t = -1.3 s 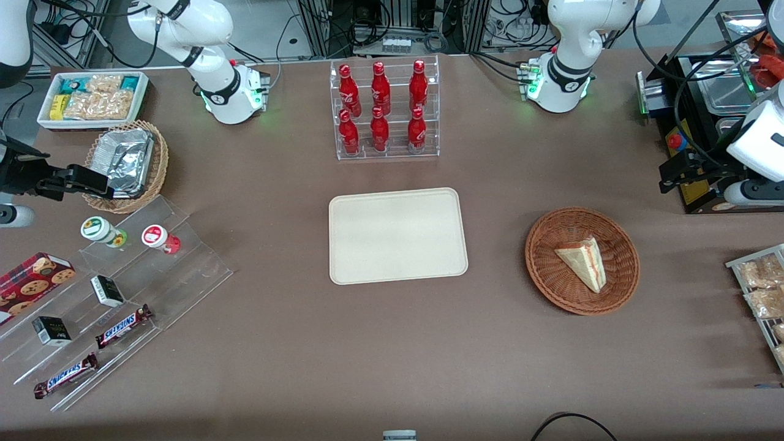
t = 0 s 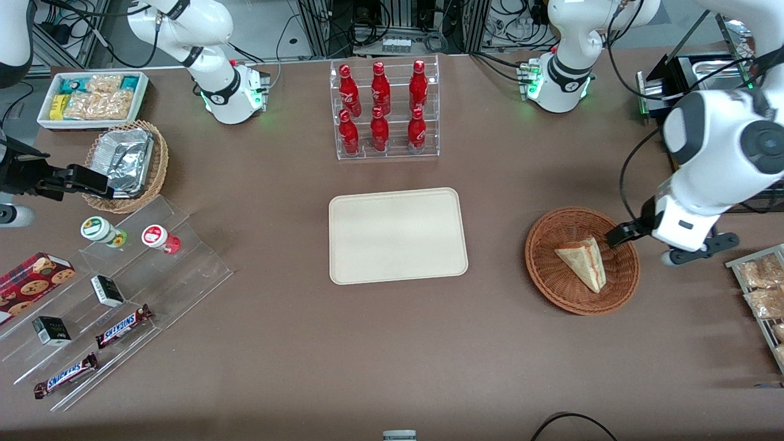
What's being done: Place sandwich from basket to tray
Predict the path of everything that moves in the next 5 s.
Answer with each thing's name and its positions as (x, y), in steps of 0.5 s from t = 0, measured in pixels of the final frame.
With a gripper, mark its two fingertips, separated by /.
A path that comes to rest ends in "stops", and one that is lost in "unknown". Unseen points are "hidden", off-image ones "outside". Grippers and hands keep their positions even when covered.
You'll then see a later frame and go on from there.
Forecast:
triangular sandwich: (584, 262) (584, 262) (584, 262) (584, 262) (588, 262) (589, 262) (536, 264) (468, 261) (423, 251) (401, 239) (396, 232)
gripper: (611, 244)/(648, 232) (587, 247)/(616, 231) (578, 257)/(605, 241) (572, 261)/(595, 246) (579, 259)/(588, 254) (586, 253)/(596, 248) (532, 254)/(542, 251) (460, 238)/(470, 237) (416, 231)/(425, 231) (396, 222)/(405, 222) (389, 217)/(401, 217)

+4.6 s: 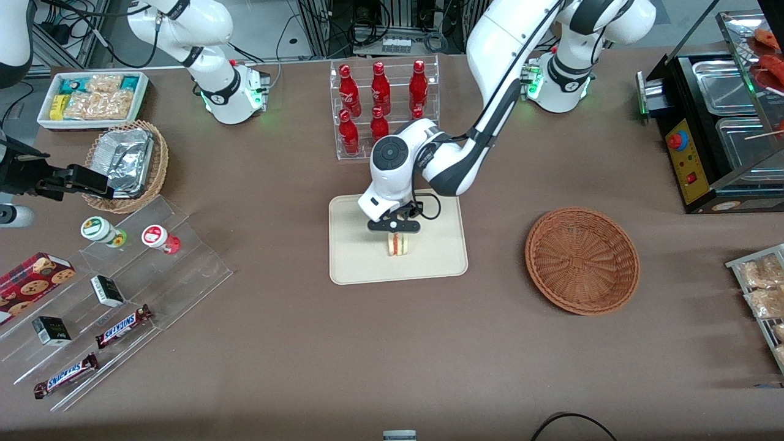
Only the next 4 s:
gripper: (394, 220)/(403, 220) (387, 217)/(404, 217) (384, 222)/(417, 221) (429, 227)/(468, 219) (505, 220)/(548, 211) (593, 192)/(641, 189) (630, 171)/(679, 171) (651, 183)/(701, 180) (652, 191)/(703, 189)

